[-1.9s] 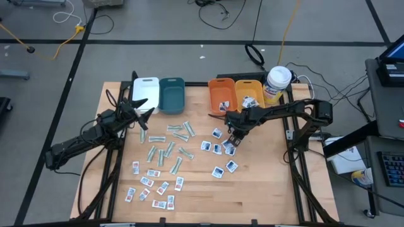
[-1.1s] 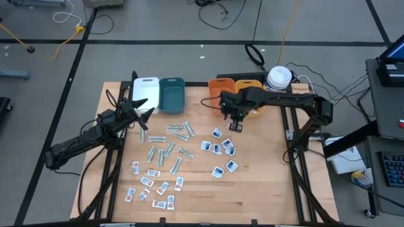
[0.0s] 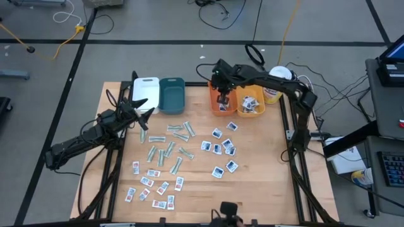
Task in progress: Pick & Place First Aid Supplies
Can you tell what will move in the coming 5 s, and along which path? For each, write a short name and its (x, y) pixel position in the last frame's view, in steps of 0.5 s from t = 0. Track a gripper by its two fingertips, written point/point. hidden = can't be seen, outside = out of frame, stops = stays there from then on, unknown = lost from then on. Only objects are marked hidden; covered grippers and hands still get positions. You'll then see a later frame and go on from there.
robot's right gripper: (220, 87)/(220, 87) (222, 91)/(222, 90) (222, 90)/(224, 83) (221, 94)/(224, 87) (226, 100)/(232, 94) (230, 112)/(236, 106) (229, 127)/(234, 121) (229, 131)/(233, 124) (233, 130)/(234, 129) (236, 131)/(236, 131) (237, 129)/(237, 129)

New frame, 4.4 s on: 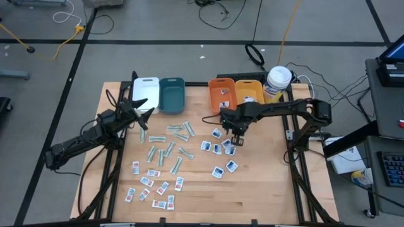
robot's right gripper: (236, 130)/(236, 130) (238, 129)/(238, 129) (231, 114)/(231, 114) (227, 91)/(227, 91) (225, 97)/(225, 97) (222, 101)/(222, 100) (221, 97)/(224, 91) (221, 98)/(227, 96) (215, 118)/(221, 115) (217, 143)/(222, 138) (229, 160)/(234, 154)

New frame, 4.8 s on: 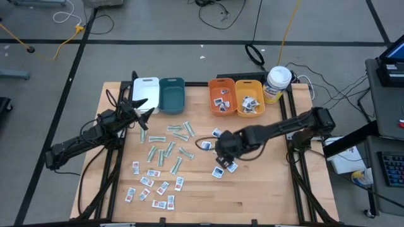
robot's right gripper: (225, 155)/(231, 150) (230, 164)/(235, 159) (229, 169)/(234, 164) (233, 169)/(236, 165) (236, 163)/(236, 163) (237, 156)/(237, 156) (232, 142)/(232, 142) (233, 112)/(233, 112) (232, 95)/(232, 95) (224, 98)/(224, 98) (224, 104)/(224, 98)

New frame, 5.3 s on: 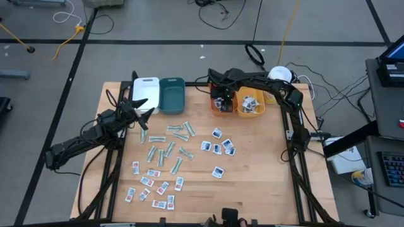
robot's right gripper: (227, 103)/(227, 97) (231, 104)/(234, 99) (224, 117)/(229, 112) (229, 138)/(234, 133) (229, 146)/(233, 141) (227, 150)/(230, 145) (228, 152)/(231, 148) (231, 149)/(231, 148) (233, 143)/(233, 142) (228, 125)/(228, 125) (228, 101)/(228, 101)

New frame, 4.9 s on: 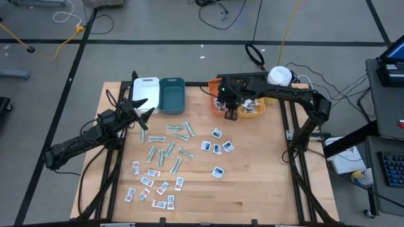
robot's right gripper: (227, 104)/(227, 104) (227, 94)/(227, 93) (222, 98)/(222, 98) (218, 99)/(220, 93) (223, 94)/(231, 89) (223, 119)/(231, 114) (223, 141)/(232, 135) (224, 148)/(233, 142) (224, 151)/(231, 145) (225, 151)/(229, 147) (228, 146)/(228, 145)

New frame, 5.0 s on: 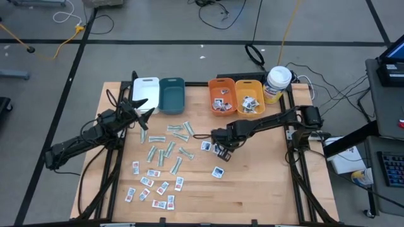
robot's right gripper: (228, 146)/(228, 145) (229, 139)/(229, 139) (228, 130)/(228, 130) (227, 102)/(227, 102) (227, 89)/(227, 89) (223, 96)/(223, 96) (222, 99)/(223, 95) (222, 98)/(225, 91) (228, 104)/(235, 99) (219, 122)/(225, 117) (213, 131)/(219, 125)

